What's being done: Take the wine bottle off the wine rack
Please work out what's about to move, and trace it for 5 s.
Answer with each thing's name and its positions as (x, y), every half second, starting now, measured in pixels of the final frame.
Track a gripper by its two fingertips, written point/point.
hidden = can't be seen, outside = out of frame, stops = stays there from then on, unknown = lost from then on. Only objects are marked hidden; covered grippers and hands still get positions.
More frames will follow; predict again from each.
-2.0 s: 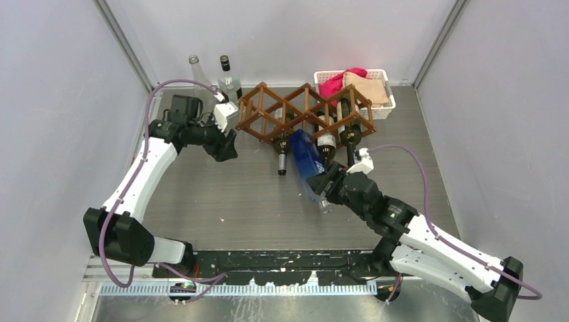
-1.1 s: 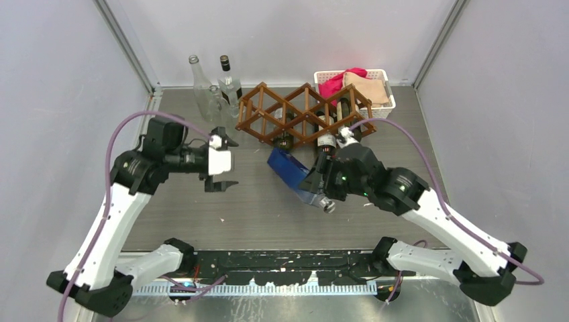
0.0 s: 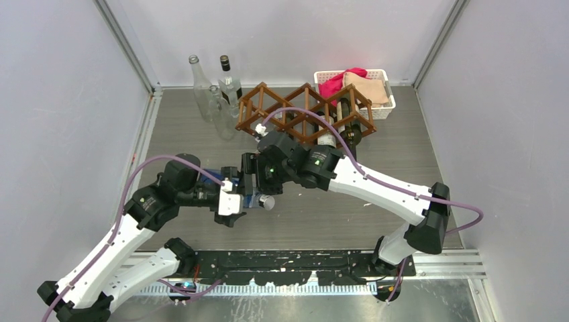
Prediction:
blue glass bottle: (233, 189) (233, 189) (224, 187) (214, 139) (195, 117) (194, 117) (194, 113) stops
robot's left gripper: (249, 179)/(247, 212) (250, 182)/(248, 204) (247, 180)/(248, 199) (210, 128)/(222, 141) (181, 103)/(196, 108) (182, 105)/(196, 109) (182, 99)/(199, 105) (169, 87)/(194, 95) (165, 91)/(191, 100) (193, 118)/(212, 130) (216, 127)/(232, 142)
robot's right gripper: (236, 195)/(254, 194) (234, 196)/(252, 195) (260, 161)/(281, 165) (294, 149)/(319, 154) (308, 147)/(335, 154) (317, 145)/(344, 154) (324, 143)/(349, 154) (336, 142)/(363, 154) (353, 143)/(379, 157) (342, 140)/(362, 153) (339, 142)/(350, 149)

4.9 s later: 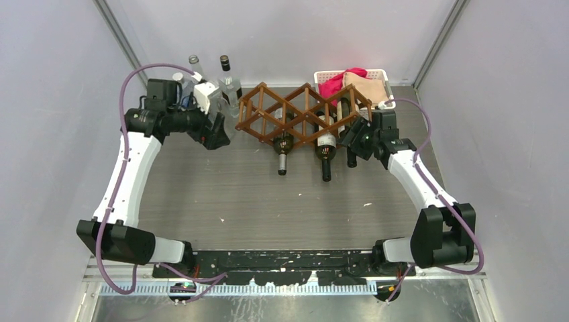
wine bottle with cream and gold label: (349, 129) (349, 130) (351, 135) (348, 146) (351, 158) (357, 178) (358, 181) (331, 162) (275, 167) (240, 180) (233, 184)
robot's left gripper: (214, 126)/(230, 141) (232, 135)/(245, 151) (254, 146)/(263, 165) (283, 153)/(289, 169) (290, 149)/(295, 161) (292, 147)/(296, 157) (291, 143)/(297, 161) (267, 138)/(267, 169) (258, 156)/(256, 189) (247, 171)/(245, 204) (247, 176)/(244, 207)
robot's right gripper: (339, 142)/(351, 150) (342, 147)/(349, 152) (344, 154)/(351, 159) (339, 169)/(346, 172) (343, 177)/(350, 182) (349, 199)/(355, 203) (350, 203)/(357, 208) (332, 184)/(339, 189) (283, 188)/(291, 190) (246, 201)/(255, 201) (243, 206)/(252, 205)

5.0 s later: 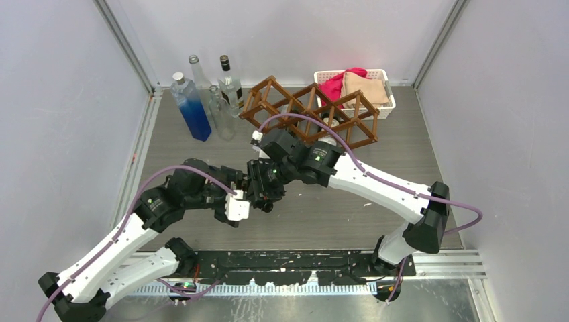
wine bottle with cream and gold label: (233, 184) (229, 187) (224, 166) (224, 136) (231, 127) (236, 126) (240, 124) (240, 128) (239, 134) (236, 139) (234, 138)
robot's left gripper: (247, 177)/(244, 207) (247, 179)/(246, 204) (241, 166)/(246, 189) (224, 106)/(243, 119) (230, 117)/(247, 126) (234, 114)/(248, 123) (241, 109)/(254, 120) (241, 115)/(253, 128) (242, 121)/(254, 135) (231, 118)/(248, 135) (226, 116)/(244, 133)
robot's right gripper: (243, 206)/(252, 205) (240, 197)/(265, 196) (271, 159)/(295, 163) (295, 153)/(322, 159) (292, 151)/(319, 156) (287, 147)/(313, 152) (286, 143)/(312, 148) (286, 145)/(311, 150) (288, 145)/(313, 150) (289, 148)/(316, 154) (291, 154)/(317, 160)

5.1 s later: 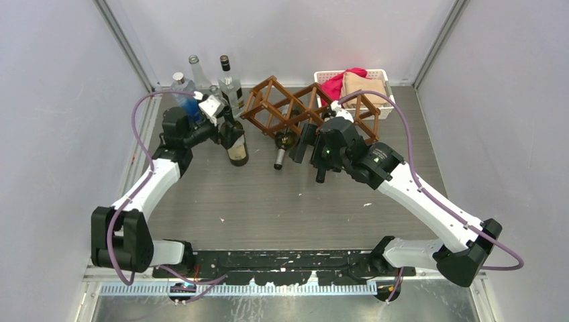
green wine bottle with silver neck: (285, 135) (285, 135) (285, 135) (285, 135) (285, 135) (285, 135) (286, 137) (286, 144) (286, 155) (287, 172) (286, 179)
robot's left gripper: (226, 113)/(243, 130) (233, 113)/(241, 121) (237, 110)/(241, 116) (227, 102)/(238, 112) (219, 101)/(238, 116) (198, 96)/(219, 109) (202, 116)/(219, 128) (213, 147)/(226, 157) (229, 156)/(239, 167) (238, 157)/(248, 170) (238, 155)/(247, 175)
robot's right gripper: (292, 154)/(318, 160) (292, 155)/(318, 161) (295, 154)/(320, 160) (291, 150)/(318, 157) (279, 151)/(302, 156) (273, 156)/(290, 160) (277, 156)/(284, 158) (278, 166)/(287, 168) (284, 177)/(292, 178) (287, 191)/(296, 192) (296, 191)/(305, 192)

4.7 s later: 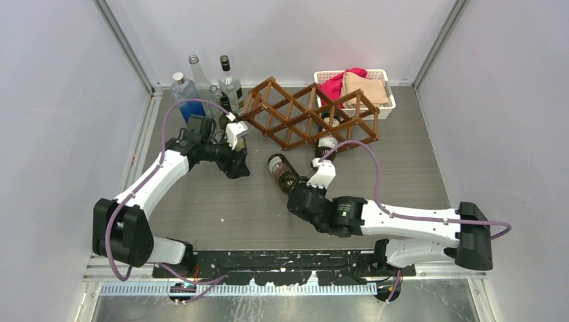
green wine bottle with silver neck: (287, 177) (286, 180) (273, 183) (260, 186) (247, 188) (245, 181) (250, 165) (258, 154) (263, 155) (262, 160) (259, 163)
robot's left gripper: (240, 159)/(250, 172) (238, 153)/(244, 178) (254, 171)/(253, 203) (257, 182)/(256, 212) (260, 183)/(260, 208) (258, 171)/(264, 193) (258, 147)/(270, 163) (266, 136)/(279, 151) (272, 138)/(283, 152) (268, 140)/(279, 159) (260, 141)/(272, 162)
robot's right gripper: (291, 192)/(300, 193) (294, 189)/(304, 189) (269, 189)/(279, 186) (260, 195)/(269, 192) (255, 194)/(264, 190) (260, 182)/(285, 174) (293, 171)/(320, 171) (294, 172)/(322, 172) (300, 167)/(328, 169) stops

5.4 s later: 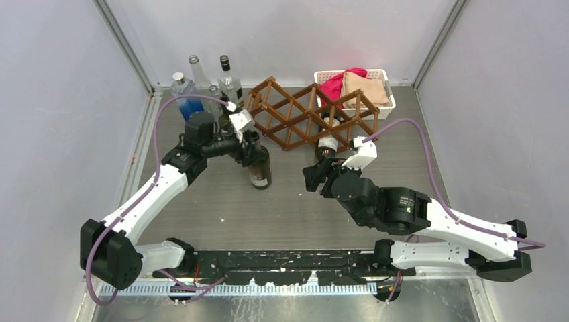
green wine bottle with silver neck: (258, 164) (258, 158) (261, 150) (260, 145) stops
dark wine bottle with white label: (326, 145) (326, 145) (326, 145) (326, 145) (326, 145) (326, 145) (326, 145) (327, 145) (327, 149) (324, 157) (324, 166)
robot's left gripper: (259, 138)/(267, 153) (262, 140)/(265, 147) (264, 128)/(267, 134) (257, 115)/(269, 133) (248, 110)/(263, 130) (208, 100)/(229, 122) (205, 114)/(226, 134) (207, 124)/(228, 142) (209, 126)/(229, 145) (211, 128)/(231, 146) (213, 131)/(232, 150)
robot's right gripper: (305, 169)/(327, 171) (309, 169)/(325, 170) (311, 169)/(326, 171) (310, 169)/(333, 177) (313, 164)/(337, 173) (313, 163)/(334, 170) (316, 165)/(334, 171) (319, 165)/(328, 167) (320, 167)/(329, 169) (317, 177)/(326, 179) (318, 193)/(327, 194)

